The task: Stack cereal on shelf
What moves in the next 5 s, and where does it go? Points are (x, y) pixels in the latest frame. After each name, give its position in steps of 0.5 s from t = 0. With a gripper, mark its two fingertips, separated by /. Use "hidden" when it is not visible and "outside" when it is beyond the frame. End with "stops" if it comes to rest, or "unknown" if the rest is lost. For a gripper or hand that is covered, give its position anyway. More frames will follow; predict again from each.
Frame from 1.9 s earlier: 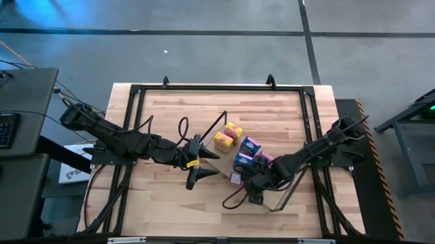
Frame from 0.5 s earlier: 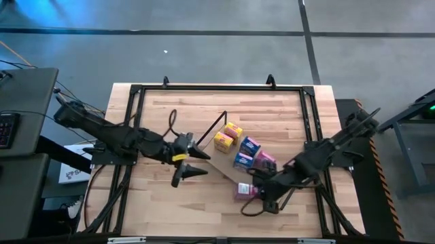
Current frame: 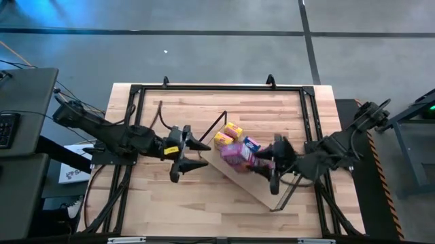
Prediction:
purple cereal box: (238, 157) (232, 146) (230, 148) (230, 150) (229, 161) (231, 169) (233, 177) (235, 185) (240, 189) (245, 191) (256, 188)
robot's left gripper: (211, 150)/(208, 164) (227, 142)/(227, 156) (229, 144)/(229, 157) (229, 147)/(229, 155) (225, 154)/(225, 161) (229, 175)/(228, 182) (229, 184)/(229, 191) (230, 184)/(230, 191) (230, 184)/(230, 191) (220, 182)/(219, 191) (213, 167)/(213, 175)
robot's right gripper: (247, 166)/(248, 157) (242, 155)/(243, 146) (240, 158)/(241, 149) (244, 156)/(245, 144) (252, 157)/(252, 145) (243, 179)/(242, 167) (241, 194)/(241, 182) (238, 194)/(239, 182) (238, 192)/(238, 185) (247, 197)/(247, 191) (260, 192)/(261, 186)

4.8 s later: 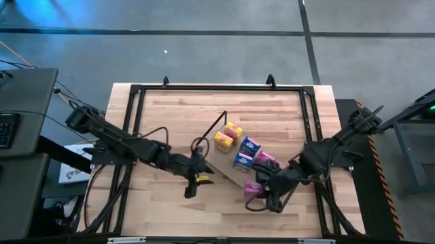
purple cereal box: (254, 192) (259, 182) (260, 174) (256, 167) (254, 172) (254, 175) stops
robot's left gripper: (215, 175)/(214, 183) (215, 163)/(215, 172) (216, 164)/(216, 173) (216, 164)/(216, 173) (216, 164)/(216, 173) (216, 164)/(216, 174) (216, 164)/(216, 173) (216, 164)/(216, 173) (208, 157)/(208, 166) (189, 131)/(189, 131) (178, 132)/(178, 132)
robot's right gripper: (256, 196)/(256, 189) (262, 186)/(264, 180) (261, 181)/(265, 176) (255, 176)/(259, 171) (254, 176)/(258, 172) (254, 180)/(257, 176) (255, 180)/(258, 175) (256, 184)/(261, 174) (268, 185)/(270, 174) (266, 146)/(266, 145) (251, 134)/(251, 134)

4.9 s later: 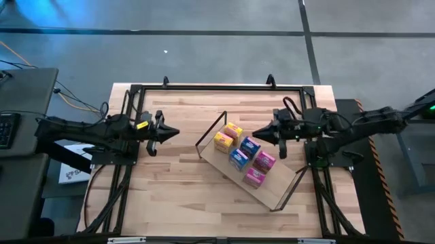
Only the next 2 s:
robot's left gripper: (180, 132)/(180, 132) (172, 134)/(172, 134) stops
robot's right gripper: (254, 135)/(254, 135) (258, 127)/(258, 127) (266, 128)/(266, 128) (280, 135)/(280, 135) (280, 144)/(280, 144)

